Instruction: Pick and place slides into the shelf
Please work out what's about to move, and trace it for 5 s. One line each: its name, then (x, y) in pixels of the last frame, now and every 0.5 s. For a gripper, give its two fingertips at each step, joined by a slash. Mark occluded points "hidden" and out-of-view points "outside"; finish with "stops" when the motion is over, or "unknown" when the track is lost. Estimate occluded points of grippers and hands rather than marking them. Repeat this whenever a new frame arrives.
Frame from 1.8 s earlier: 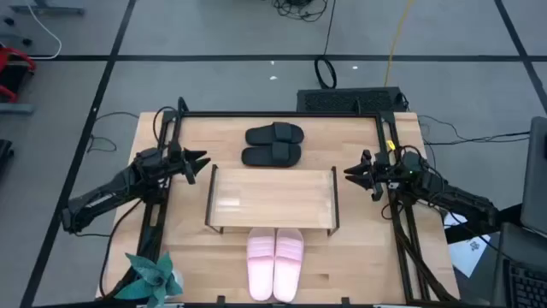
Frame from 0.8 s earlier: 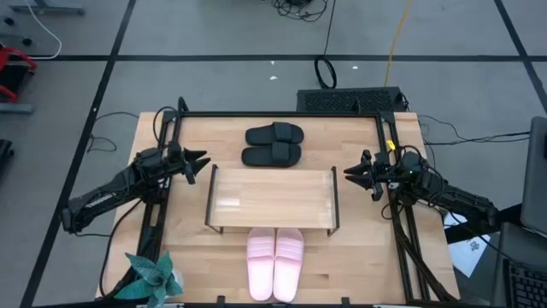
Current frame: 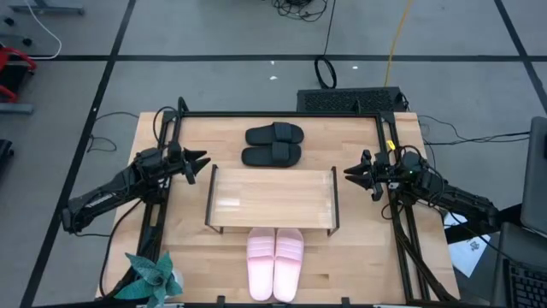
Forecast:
robot's left gripper: (207, 153)/(211, 159) (207, 153)/(211, 159) (207, 147)/(210, 154) (191, 131)/(190, 140) (182, 121)/(184, 128) (183, 120)/(186, 126) (184, 120)/(190, 124) (184, 113)/(190, 118) (200, 100)/(210, 106) (216, 106)/(224, 111) (216, 102)/(225, 107)
robot's right gripper: (345, 178)/(344, 173) (385, 159)/(380, 155) (412, 137)/(408, 131) (385, 113)/(384, 108) (312, 92)/(314, 88) (304, 93)/(308, 91) (305, 102)/(308, 102) (295, 102)/(298, 103) (291, 115)/(295, 116) (291, 120)/(294, 122) (287, 124)/(290, 125)

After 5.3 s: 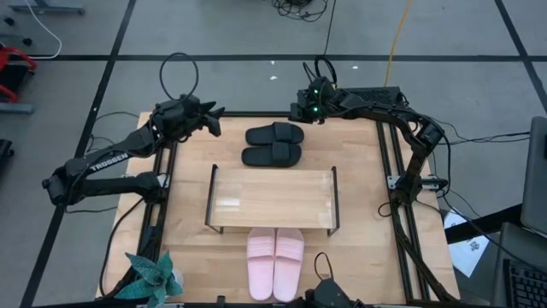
black slide sandal: (274, 134) (274, 134) (274, 134) (274, 134) (274, 134) (274, 134) (273, 134) (270, 133) (269, 133) (266, 133) (267, 118)
robot's right gripper: (287, 119)/(290, 120) (288, 127)/(291, 128) (285, 122)/(291, 124) (279, 129)/(285, 130) (289, 129)/(295, 131) (287, 129)/(293, 130) (287, 130)/(294, 131) (279, 130)/(286, 131) (277, 129)/(283, 131) (274, 133)/(277, 134) (274, 119)/(274, 119)

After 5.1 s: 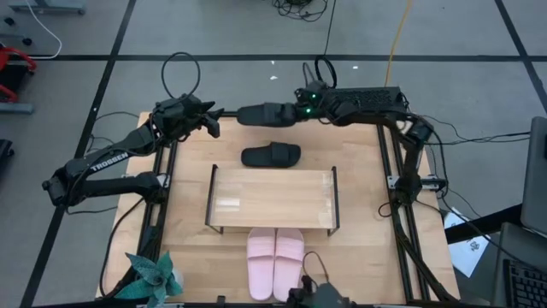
black slide sandal: (268, 115) (278, 110) (280, 138) (283, 166) (285, 191) (288, 216) (282, 206) (276, 196) (272, 191) (269, 187) (265, 184)
robot's left gripper: (216, 102)/(224, 109) (219, 104)/(227, 111) (236, 122)/(237, 129) (242, 139)/(241, 145) (244, 148)/(243, 155) (245, 154)/(244, 160) (250, 161)/(248, 167) (256, 169)/(254, 176) (263, 148)/(265, 157) (256, 154)/(258, 169) (260, 154)/(263, 169)
robot's right gripper: (276, 115)/(276, 115) (295, 108)/(295, 108) (299, 126)/(299, 126) (305, 161)/(305, 161) (304, 187)/(304, 187) (303, 193)/(303, 193) (285, 179)/(285, 179) (288, 179)/(288, 179) (288, 187)/(288, 187) (285, 173)/(285, 173) (283, 168)/(282, 168)

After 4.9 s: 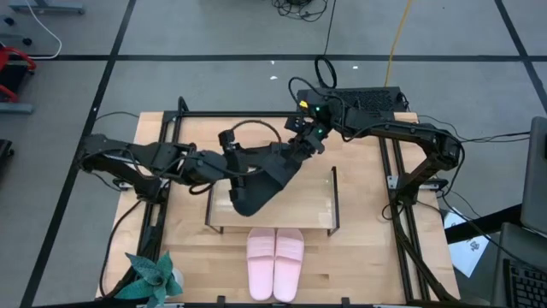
black slide sandal: (266, 184) (262, 186) (261, 186) (261, 184) (261, 189) (262, 192) (257, 190) (245, 188) (241, 190) (238, 195) (231, 197)
robot's left gripper: (259, 153)/(262, 169) (263, 158)/(265, 174) (259, 158)/(261, 174) (260, 165)/(261, 180) (264, 157)/(266, 172) (270, 166)/(271, 174) (264, 164)/(264, 164) (242, 160)/(242, 160) (237, 166)/(237, 166) (234, 172)/(234, 172) (228, 174)/(228, 174)

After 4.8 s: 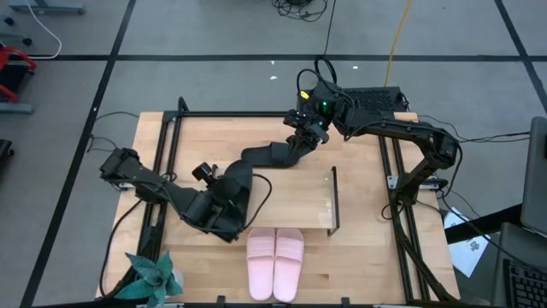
robot's left gripper: (232, 175)/(232, 175) (225, 173)/(225, 173) (222, 172)/(222, 172) (225, 173)/(225, 173) (224, 176)/(224, 176) (223, 177)/(223, 177) (222, 178)/(223, 179) (222, 178)/(224, 181) (222, 178)/(226, 183) (221, 179)/(226, 187) (219, 178)/(227, 189)

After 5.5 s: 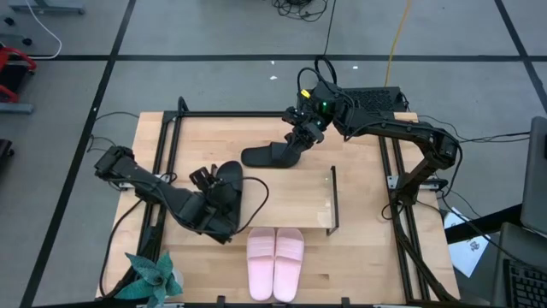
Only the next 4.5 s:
robot's left gripper: (220, 179)/(229, 194) (226, 169)/(235, 186) (197, 117)/(211, 132) (211, 80)/(225, 94) (227, 75)/(238, 85) (244, 82)/(255, 89) (247, 81)/(258, 88) (247, 81)/(258, 89) (245, 85)/(255, 93) (245, 85)/(255, 93)
robot's right gripper: (283, 158)/(282, 159) (283, 158)/(282, 158) (293, 112)/(290, 111) (297, 89)/(296, 87) (294, 85)/(293, 84) (293, 104)/(292, 104) (290, 119)/(290, 120) (286, 126)/(287, 129) (285, 140)/(287, 142) (289, 143)/(293, 144)

